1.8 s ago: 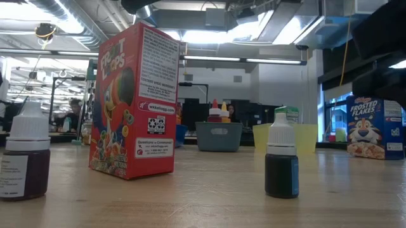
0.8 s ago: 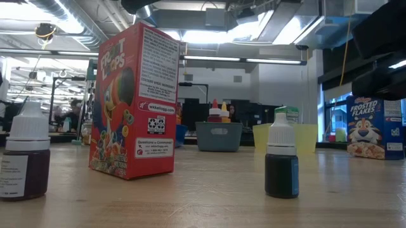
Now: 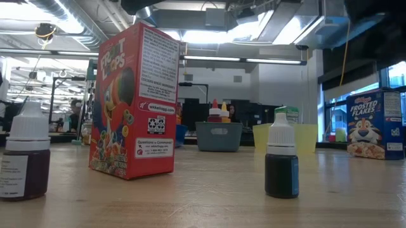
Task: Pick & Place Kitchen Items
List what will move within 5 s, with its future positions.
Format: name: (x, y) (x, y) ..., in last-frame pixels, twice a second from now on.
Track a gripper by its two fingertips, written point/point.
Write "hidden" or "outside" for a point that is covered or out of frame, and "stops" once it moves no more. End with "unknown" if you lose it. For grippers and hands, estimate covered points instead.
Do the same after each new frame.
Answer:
small purple dropper bottle: hidden (314, 78) (258, 81) (237, 94) (230, 109) hidden hidden hidden hidden hidden hidden
robot's left gripper: (171, 5)/outside (166, 22)/(159, 11) (165, 25)/(158, 12) (165, 24)/(159, 10) (165, 16)/outside outside stops
robot's right gripper: outside (315, 72)/(310, 75) (258, 79)/(256, 81) (237, 91)/(236, 92) (231, 105)/(230, 105) (231, 124)/(230, 124) (229, 128)/(229, 128) (227, 130)/(229, 130) (226, 130)/(230, 130) (226, 131)/(230, 132) (226, 138)/(229, 139)

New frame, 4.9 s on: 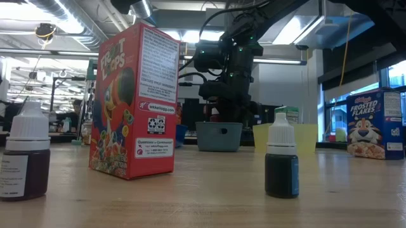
robot's left gripper: outside outside outside (160, 2)/outside (160, 2)/outside outside outside outside outside stops
robot's right gripper: (226, 139)/(229, 140) (225, 139)/(229, 139) (224, 139)/(230, 140) (220, 126)/(227, 128) (221, 114)/(227, 116) (226, 90)/(228, 92) (226, 88)/(225, 88) (219, 87)/(218, 88) (217, 88)/(216, 89) (216, 90)/(216, 91) (216, 99)/(216, 100)

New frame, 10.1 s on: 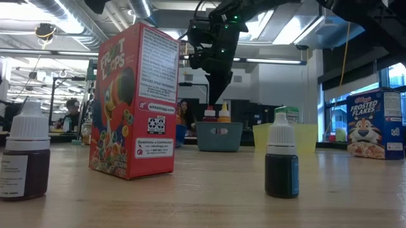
robot's left gripper: outside outside outside outside (129, 5)/outside (129, 6)/outside (128, 9)/outside (128, 9)/outside (126, 17)/outside stops
robot's right gripper: (211, 104)/(212, 104) (211, 104)/(211, 104) (211, 104)/(213, 104) (215, 99)/(216, 95) (238, 55)/(233, 59) (257, 17)/(251, 32) (311, 14)/(314, 24) (354, 60)/(363, 63) (348, 60)/(359, 64) (345, 58)/(361, 65) (340, 66)/(355, 70)

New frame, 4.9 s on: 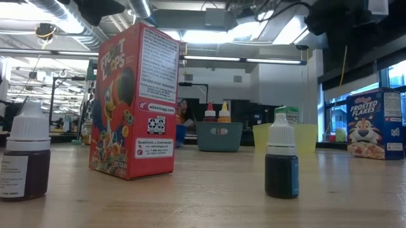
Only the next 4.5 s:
blue Frosted Flakes box: (375, 124) (375, 124) (375, 124) (375, 124) (375, 124) (375, 124) (371, 125) (369, 117) (340, 107) (310, 96)
robot's right gripper: (335, 61)/(352, 69) (338, 75)/(350, 76) (348, 74)/(359, 75) (363, 90)/(372, 87) (364, 108)/(374, 105) (362, 112)/(373, 109) (366, 111)/(374, 110) (366, 103)/(371, 103) (309, 62)/(316, 64) (299, 74)/(306, 76)

